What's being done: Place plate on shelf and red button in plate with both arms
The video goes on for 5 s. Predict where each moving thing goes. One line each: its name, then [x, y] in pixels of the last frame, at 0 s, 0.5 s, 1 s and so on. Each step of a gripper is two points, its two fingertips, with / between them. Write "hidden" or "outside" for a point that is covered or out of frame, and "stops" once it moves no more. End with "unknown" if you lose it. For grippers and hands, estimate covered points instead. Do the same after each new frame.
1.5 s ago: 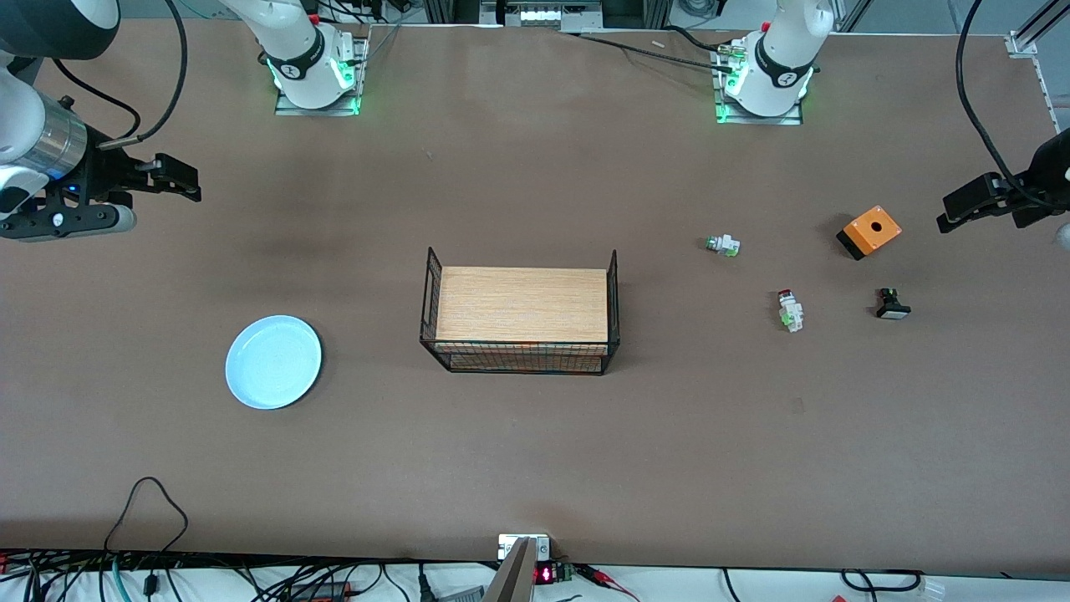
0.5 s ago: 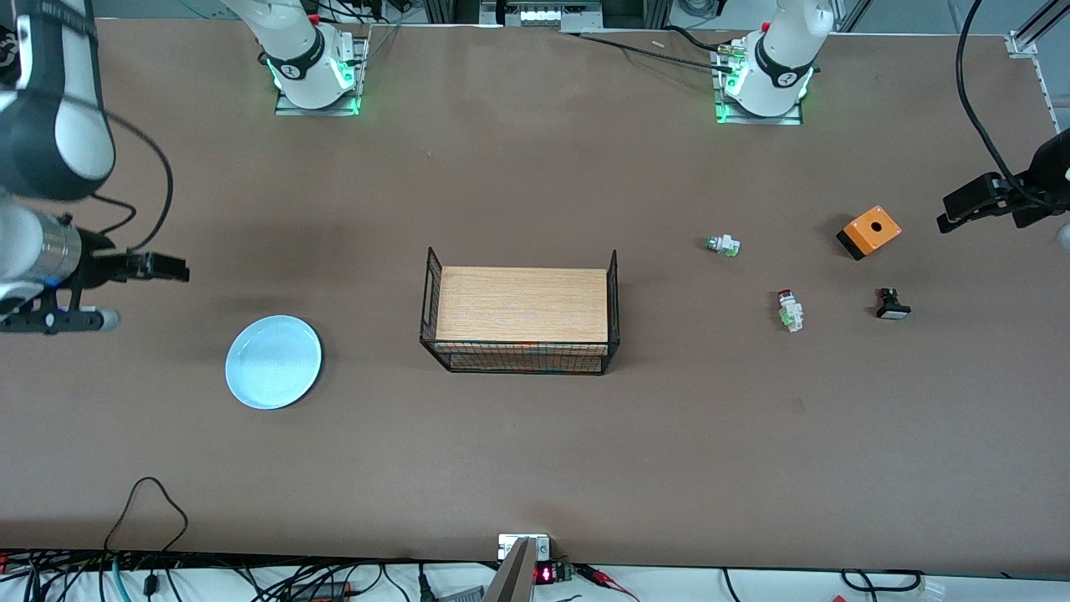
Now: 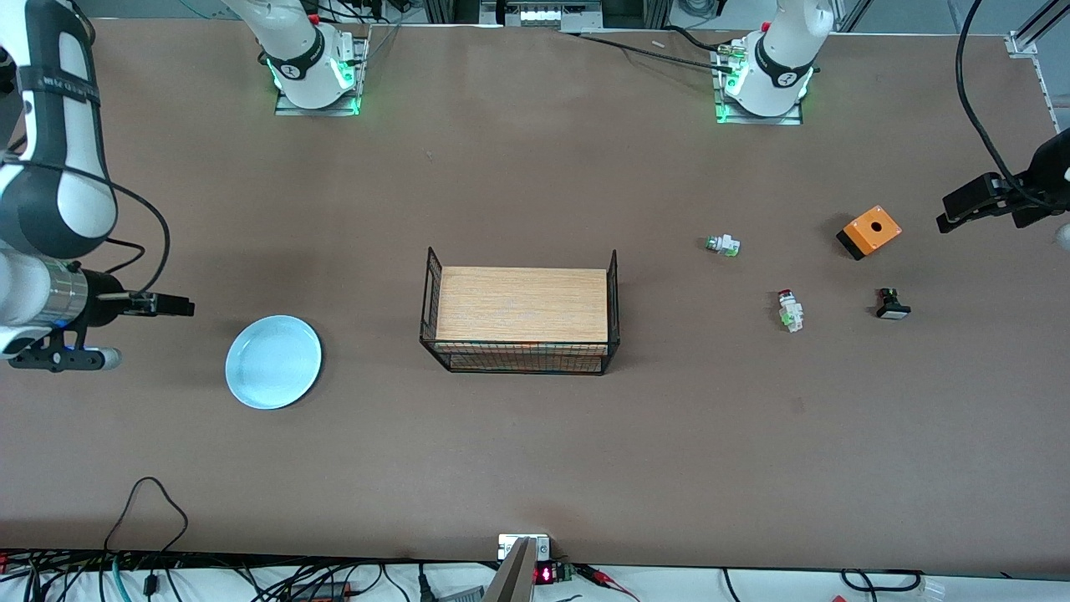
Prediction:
light blue plate: [274, 361] [274, 361] [274, 361] [276, 361] [285, 359] [285, 346] [275, 318] [293, 295] [360, 272] [442, 270] [483, 282]
robot's left gripper: [942, 227]/[1011, 222] [922, 239]/[988, 234] [905, 240]/[969, 236] [893, 241]/[956, 237] [882, 245]/[941, 242] [837, 273]/[892, 272] [803, 285]/[852, 285] [786, 303]/[831, 302] [778, 319]/[821, 319] [779, 321]/[821, 320] [773, 316]/[813, 316]
robot's right gripper: [137, 307]/[189, 309] [166, 346]/[214, 348] [198, 370]/[243, 370] [219, 374]/[251, 374] [254, 349]/[257, 349] [249, 339]/[250, 340] [216, 308]/[217, 308] [234, 283]/[235, 283] [300, 247]/[302, 248] [394, 246]/[395, 246] [433, 262]/[434, 263]

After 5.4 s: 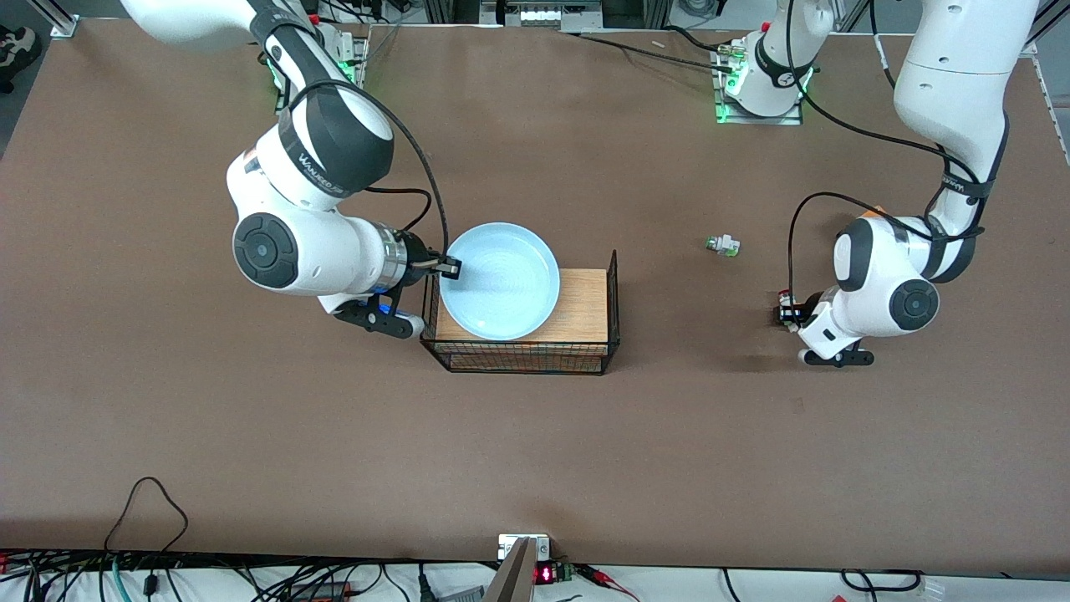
light blue plate: [500, 281] [522, 289] [533, 295] stops
red button with white body: [789, 311] [794, 309] [819, 304] [836, 295] [809, 281] [735, 256] hidden hidden hidden hidden hidden
robot's left gripper: [776, 316]/[800, 316] [782, 315]/[797, 315] [808, 308]/[824, 308] [827, 299]/[846, 301] [797, 287]/[818, 290] [716, 254]/[736, 257] [628, 244]/[648, 247] [571, 247]/[589, 251] [543, 282]/[561, 286] [543, 295]/[561, 299] [537, 296]/[554, 301]
robot's right gripper: [448, 263]/[449, 263] [472, 274]/[473, 274] [486, 280]/[487, 281] [477, 285]/[497, 289] [466, 296]/[511, 308] [420, 283]/[466, 292] [262, 286]/[315, 285] [173, 258]/[238, 254] [157, 236]/[224, 231] [152, 227]/[219, 226] [147, 235]/[216, 237]

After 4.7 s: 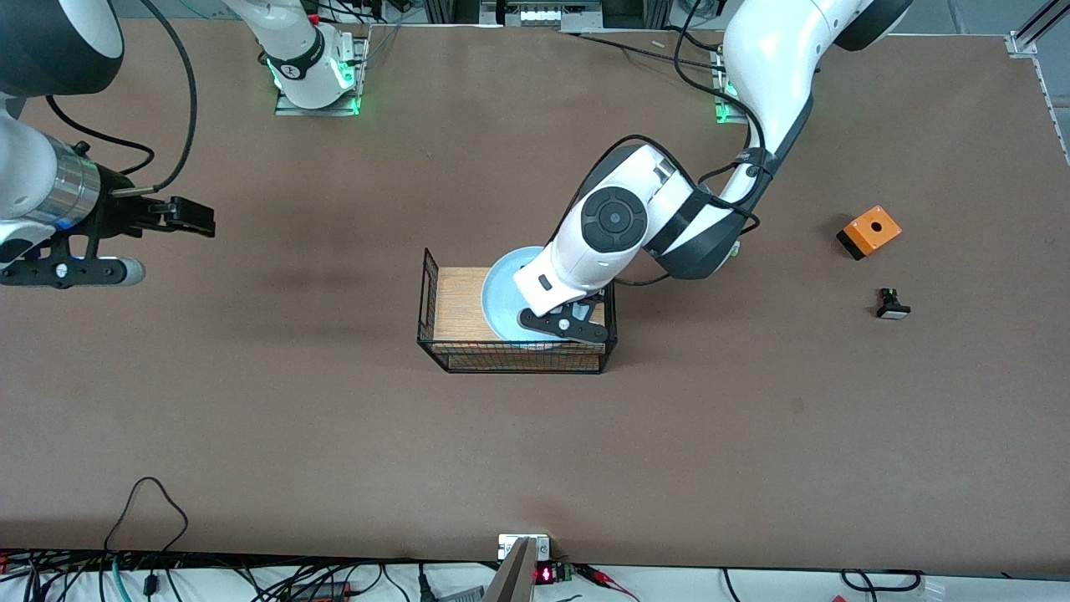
robot's left gripper: [542, 296]/[560, 300] [532, 295]/[549, 300] [518, 296]/[564, 309] [548, 277]/[605, 290] [721, 276]/[789, 272] [895, 304]/[961, 291] [942, 275]/[1009, 269] [911, 262]/[975, 257] [920, 257]/[985, 252] [929, 255]/[995, 251] [929, 254]/[996, 251]
robot's right gripper: [144, 230]/[211, 230] [158, 233]/[228, 234] [140, 209]/[206, 208] [141, 197]/[205, 196] [141, 166]/[205, 166] [166, 150]/[226, 149] [158, 164]/[220, 162] stops

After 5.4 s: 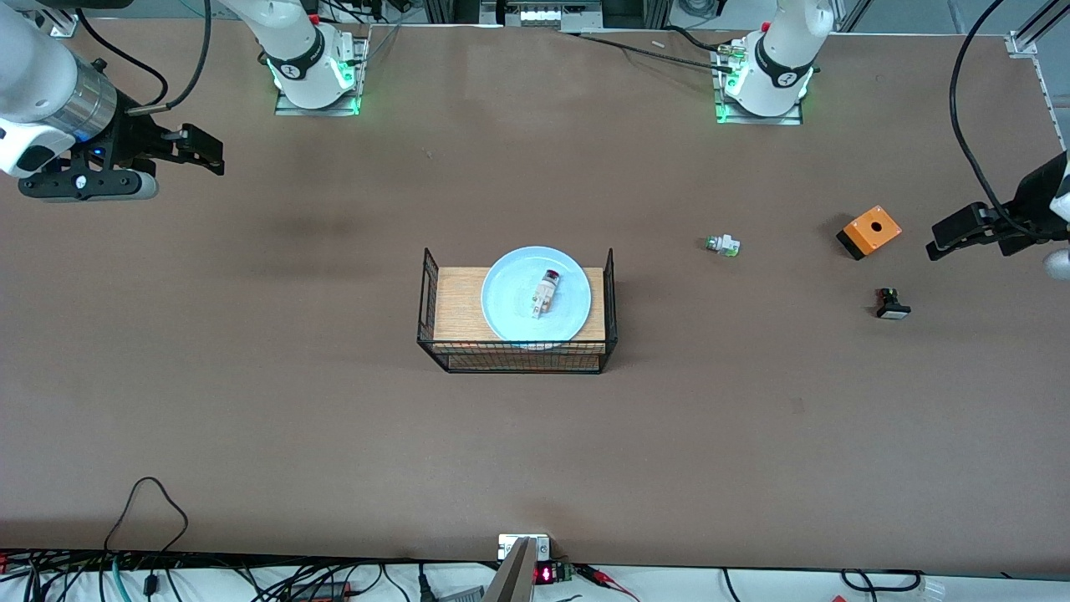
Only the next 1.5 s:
robot's left gripper: [931, 254]/[998, 250] [925, 253]/[991, 249] [922, 245]/[988, 242] [918, 232]/[984, 231]

